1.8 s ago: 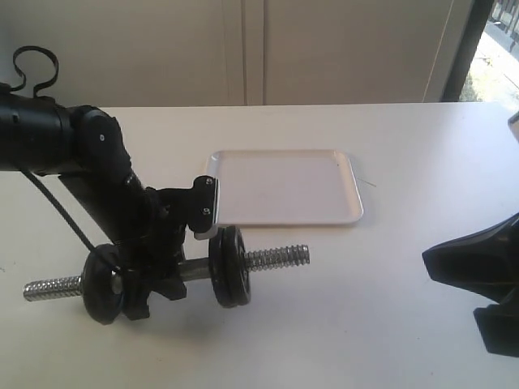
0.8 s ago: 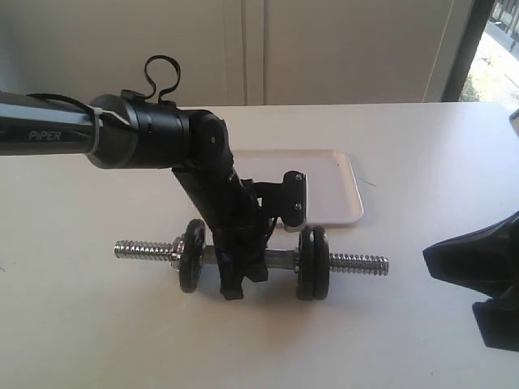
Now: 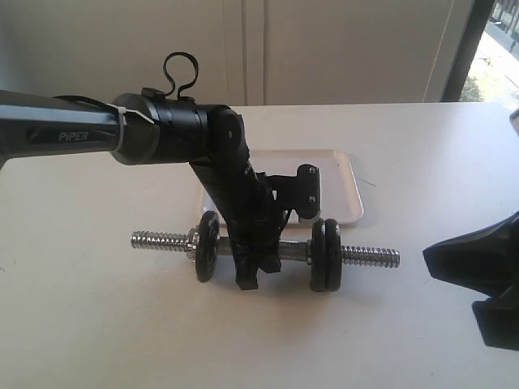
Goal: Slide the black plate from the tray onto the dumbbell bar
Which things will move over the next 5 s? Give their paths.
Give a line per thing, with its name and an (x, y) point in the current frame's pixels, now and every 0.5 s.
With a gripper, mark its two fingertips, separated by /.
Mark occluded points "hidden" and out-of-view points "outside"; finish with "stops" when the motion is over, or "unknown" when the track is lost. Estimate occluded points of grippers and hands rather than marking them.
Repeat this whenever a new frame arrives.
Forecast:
dumbbell with chrome bar: (267, 250) (269, 248) (268, 240) (268, 238) (269, 233) (270, 223) (270, 219) stops
black weight plate: (333, 254) (336, 253) (333, 246) (333, 244) (333, 239) (332, 228) (332, 223) stops
robot's left gripper: (279, 245)/(280, 267) (280, 246)/(281, 269) (292, 230)/(295, 257) (289, 229)/(292, 256) (236, 219)/(237, 224) (118, 162)/(120, 165) outside outside outside outside outside
robot's right gripper: (426, 263)/(426, 263) (426, 263)/(426, 263) (426, 263)/(426, 263) (426, 263)/(426, 263) (448, 245)/(449, 245) (504, 210)/(504, 210) (501, 213)/(501, 213) (500, 209)/(501, 209) stops

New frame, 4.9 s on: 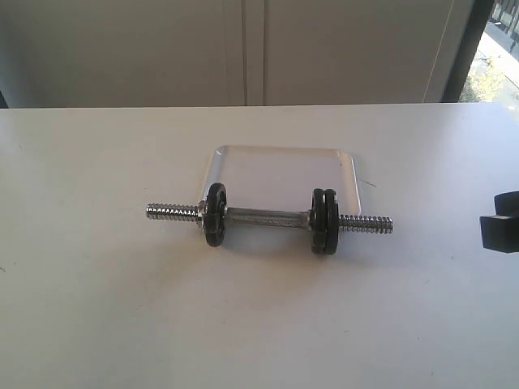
robot's right gripper: (500, 207)/(500, 207) (500, 207)/(500, 207) (500, 207)/(501, 207) (500, 207)/(501, 207) (500, 207)/(500, 207) (500, 207)/(500, 207) (500, 207)/(500, 207) (500, 207)/(500, 207) (500, 207)/(500, 207) outside outside

